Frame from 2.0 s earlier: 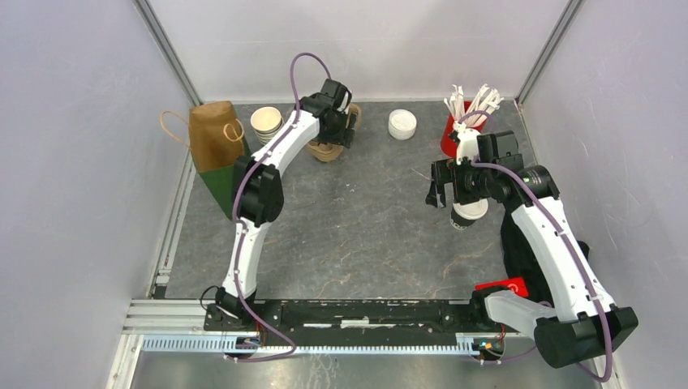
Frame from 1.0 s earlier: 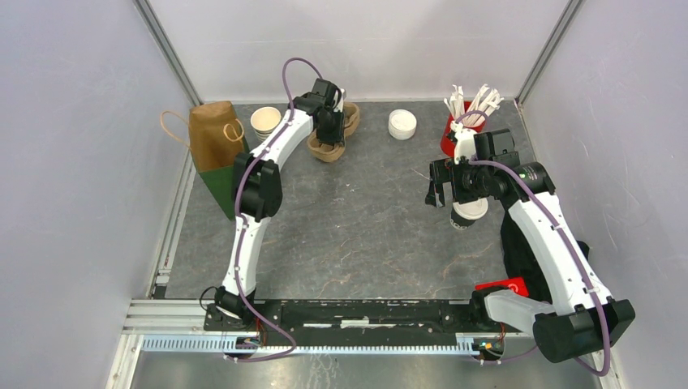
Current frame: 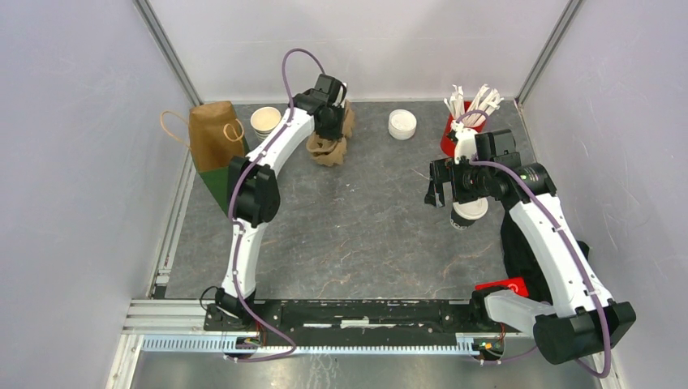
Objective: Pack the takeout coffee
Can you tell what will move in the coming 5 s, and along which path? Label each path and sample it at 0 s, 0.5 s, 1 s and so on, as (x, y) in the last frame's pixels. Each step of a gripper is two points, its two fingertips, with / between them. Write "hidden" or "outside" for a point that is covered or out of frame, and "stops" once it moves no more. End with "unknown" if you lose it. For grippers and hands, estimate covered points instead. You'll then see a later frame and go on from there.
brown pulp cup carrier: (331, 133) (343, 139) (341, 143) (344, 202) (350, 215) (353, 219) (355, 224) (354, 226) (353, 225) (356, 220) (367, 218)
robot's left gripper: (337, 139)/(341, 140) (345, 137)/(348, 138) (348, 166)/(352, 167) (335, 226)/(339, 229) (341, 238)/(345, 241) (344, 240)/(347, 243) (345, 245)/(348, 248) (343, 247)/(346, 250) (343, 246)/(346, 249) (343, 246)/(346, 249) (345, 218)/(374, 237)
robot's right gripper: (426, 199)/(454, 193) (426, 199)/(454, 193) (422, 203)/(449, 196) (398, 183)/(411, 187) (384, 172)/(393, 181) (374, 190)/(380, 195) (374, 193)/(378, 198) (377, 197)/(378, 197) (377, 199)/(377, 199) (376, 195)/(376, 195) (391, 190)/(391, 190)

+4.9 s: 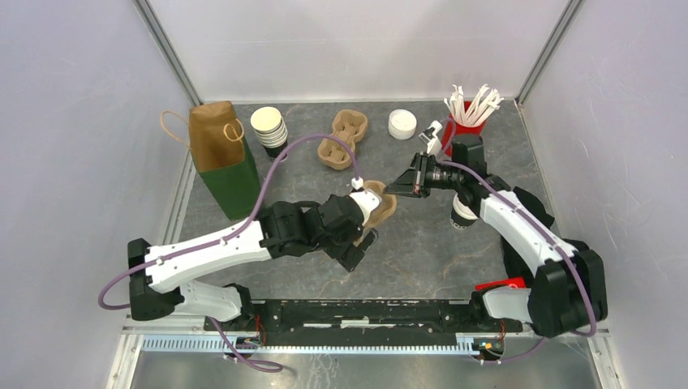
brown pulp cup carrier: (363, 216) (377, 220) (385, 215) (385, 211) (392, 211) (402, 191) (421, 166) (438, 157) (449, 156) (454, 157) (463, 149)
green paper bag: (225, 161) (227, 162) (229, 163) (230, 164) (254, 175) (278, 192) (311, 216) (355, 214) (379, 210) stops
robot's left gripper: (336, 233)/(361, 255) (295, 122)/(327, 113) (210, 123)/(242, 106) (229, 135)/(229, 135) (245, 164)/(245, 164) (297, 197)/(297, 197) (340, 196)/(340, 196) (387, 176)/(387, 176) (385, 163)/(404, 169) (338, 171)/(368, 160) (346, 194)/(359, 185)
robot's right gripper: (385, 190)/(385, 190) (406, 195)/(406, 195) (412, 190)/(412, 190) (411, 184)/(411, 184) (417, 186)/(417, 186) (425, 173)/(425, 173) (458, 145)/(458, 145) (472, 141)/(472, 141) (481, 145)/(481, 145) (486, 147)/(486, 147) (489, 146)/(489, 146)

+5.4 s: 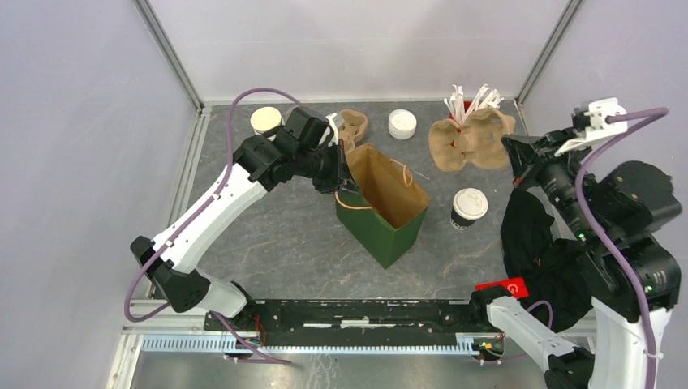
brown pulp cup carrier: (472, 141) (453, 142) (428, 172) (404, 203) (394, 211) (388, 211) (381, 210) (377, 200) (372, 196) (366, 192) (365, 191)
green paper bag: (381, 205) (361, 211) (356, 213) (358, 212) (372, 215) (376, 212) (373, 204) (367, 196) (364, 197) stops
robot's left gripper: (359, 191)/(359, 191) (368, 188)/(368, 188) (364, 196)/(364, 196) (366, 195)/(366, 195) (381, 187)/(381, 187) (369, 186)/(369, 186) (362, 179)/(362, 179) (359, 176)/(359, 176) (355, 172)/(355, 172) (350, 168)/(350, 168) (347, 174)/(347, 174)
robot's right gripper: (505, 133)/(505, 133) (491, 130)/(491, 130) (456, 161)/(456, 161) (430, 190)/(430, 190) (417, 191)/(417, 191) (407, 191)/(407, 191) (389, 186)/(389, 186) (381, 180)/(381, 180) (369, 179)/(369, 179) (362, 167)/(371, 155) (385, 138)/(411, 125)

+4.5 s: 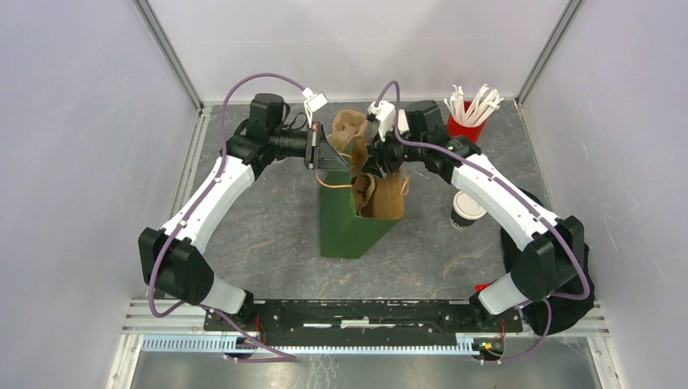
brown pulp cup carrier: (367, 192) (365, 191) (363, 189) (362, 193) (378, 191) (372, 192) (365, 198) (369, 202) (375, 196) (374, 186) (375, 175)
green paper bag: (360, 199) (360, 199) (366, 196) (368, 199) (375, 190) (372, 192) (370, 201) (377, 205) (379, 194) (376, 186) (374, 178)
robot's left gripper: (350, 168)/(350, 168) (348, 174)/(348, 174) (344, 168)/(344, 168) (331, 166)/(331, 166) (325, 169)/(336, 165) (327, 189)/(349, 182) (340, 169)/(340, 169) (355, 184)/(355, 184) (349, 182)/(349, 182) (352, 171)/(352, 171) (350, 170)/(350, 170)
robot's right gripper: (362, 168)/(370, 157) (384, 136)/(410, 123) (390, 177)/(390, 177) (390, 176)/(390, 176) (386, 167)/(386, 167) (383, 169)/(384, 169) (386, 163)/(386, 163) (393, 174)/(393, 174) (393, 190)/(398, 189) (388, 191)/(395, 189) (382, 189)/(401, 184)

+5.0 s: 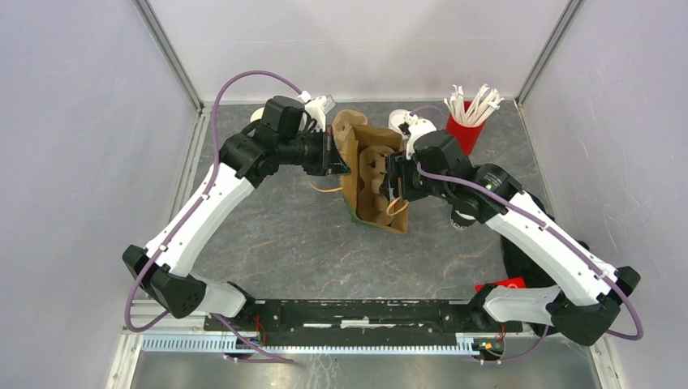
brown pulp cup carrier: (375, 177) (370, 201) (362, 205) stops
green paper bag: (374, 178) (373, 196) (364, 201) (358, 203) stops
robot's left gripper: (350, 171)/(350, 171) (348, 181)/(348, 181) (296, 187)/(329, 180) (318, 197)/(336, 194) (329, 191)/(329, 191) (330, 187)/(330, 187) (333, 189)/(333, 189) (334, 188)/(334, 188) (334, 188)/(334, 188) (334, 186)/(334, 186) (331, 180)/(338, 184)
robot's right gripper: (381, 188)/(402, 183) (381, 165)/(414, 152) (400, 163)/(436, 151) (427, 167)/(465, 157) (461, 195)/(496, 193) (459, 197)/(491, 194) (458, 201)/(489, 198) (458, 202)/(486, 199) stops

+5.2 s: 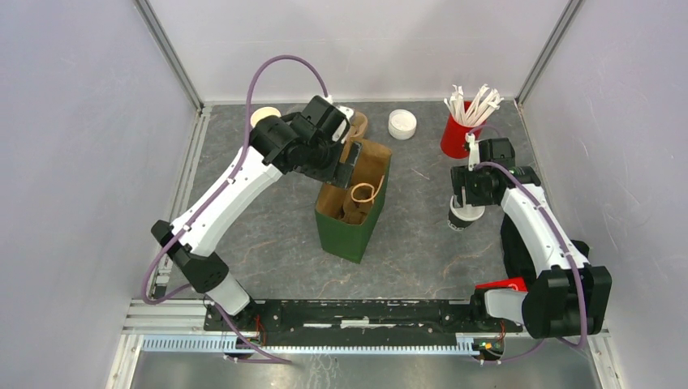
brown pulp cup carrier: (356, 207) (356, 207) hidden hidden hidden hidden hidden (338, 199) hidden hidden hidden
green paper bag: (354, 201) (354, 201) (340, 196) (332, 192) (335, 190) (340, 184) (339, 186) (338, 188) (337, 192) (339, 198) (339, 198)
black coffee cup with white lid: (464, 212) (461, 215) (457, 217) (454, 218) (448, 208) (424, 178) (389, 178) (355, 179) (332, 193) hidden hidden
robot's left gripper: (318, 173)/(348, 183) (299, 207)/(322, 206) (293, 174)/(298, 175) (270, 181)/(306, 177) (291, 192)/(298, 190) (298, 178)/(298, 178) (296, 178)/(296, 178) (297, 183)/(297, 183) (297, 188)/(297, 188) stops
robot's right gripper: (455, 204)/(480, 201) (453, 207)/(477, 204) (449, 212)/(472, 208) (445, 213)/(469, 208) (441, 206)/(464, 201) (427, 170)/(450, 157) (405, 169)/(422, 147) (365, 186)/(378, 160) (339, 210)/(348, 179) (348, 212)/(355, 181) (355, 214)/(359, 184)

